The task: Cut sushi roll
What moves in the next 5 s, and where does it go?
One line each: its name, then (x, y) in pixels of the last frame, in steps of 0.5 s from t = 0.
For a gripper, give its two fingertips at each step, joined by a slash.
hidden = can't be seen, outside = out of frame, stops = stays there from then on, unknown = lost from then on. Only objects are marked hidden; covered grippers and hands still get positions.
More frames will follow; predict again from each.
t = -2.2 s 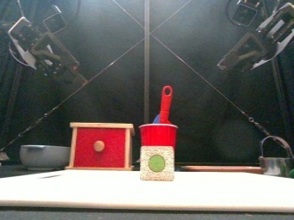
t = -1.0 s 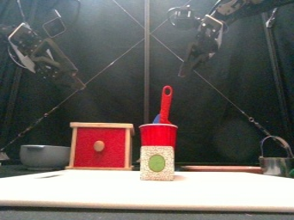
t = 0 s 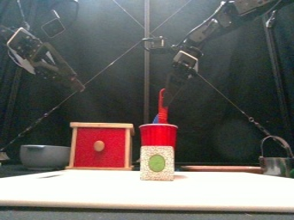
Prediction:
red plastic knife: (161, 129) (159, 106) (159, 76) (154, 66) (150, 66) (150, 80) (153, 103) (165, 128) (166, 130) (166, 133) (167, 128)
left gripper: (76, 77)/(85, 90) (77, 79)/(85, 91) (85, 70)/(92, 82) (106, 68)/(110, 79) (129, 81)/(129, 88) (129, 98)/(128, 101) (122, 117)/(121, 118) (130, 138)/(130, 136) (131, 145)/(131, 143) (132, 152)/(132, 149) (133, 145)/(132, 143)
right gripper: (164, 105)/(166, 106) (165, 81)/(167, 82) (174, 53)/(177, 54) (175, 44)/(178, 46) (173, 45)/(176, 47) (180, 66)/(181, 67) (194, 101)/(192, 100) (213, 135)/(210, 134) (213, 135)/(210, 133) (213, 134)/(210, 132) (214, 131)/(211, 129)

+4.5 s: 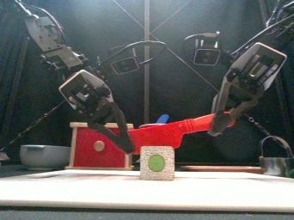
red plastic knife: (166, 133) (167, 128) (167, 123) (169, 123) (171, 128) (171, 129) (172, 130) (172, 130) (172, 136) (175, 149) (178, 132)
left gripper: (132, 152)/(132, 149) (133, 145)/(132, 143) (133, 139)/(133, 137) (133, 138)/(132, 137) (132, 144)/(132, 142) (132, 146)/(132, 143) (132, 147)/(131, 144) (132, 148)/(131, 145) (131, 153)/(131, 151) (129, 164)/(129, 162) (130, 145)/(130, 143)
right gripper: (213, 134)/(210, 132) (214, 131)/(211, 129) (215, 128)/(212, 126) (218, 128)/(215, 127) (222, 133)/(219, 131) (222, 134)/(219, 132) (223, 136)/(219, 134) (223, 137)/(220, 135) (224, 143)/(221, 140) (232, 160)/(228, 157) (236, 147)/(232, 144)

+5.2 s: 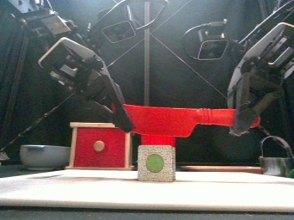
red plastic knife: (178, 119) (178, 127) (179, 128) (178, 133) (180, 122) (183, 107) (202, 97) (248, 98) (248, 124) (235, 157) (228, 178)
left gripper: (131, 131)/(131, 130) (125, 143)/(125, 141) (123, 146)/(124, 144) (123, 152)/(124, 149) (125, 139)/(126, 137) (128, 120)/(128, 119) (134, 110)/(134, 110) (146, 113)/(144, 116) (139, 96)/(137, 103) (126, 74)/(127, 84) (118, 60)/(121, 73)
right gripper: (236, 135)/(232, 132) (241, 139)/(237, 136) (243, 139)/(238, 137) (244, 145)/(239, 142) (245, 136)/(240, 134) (245, 124)/(240, 122) (246, 116)/(240, 114) outside outside outside outside

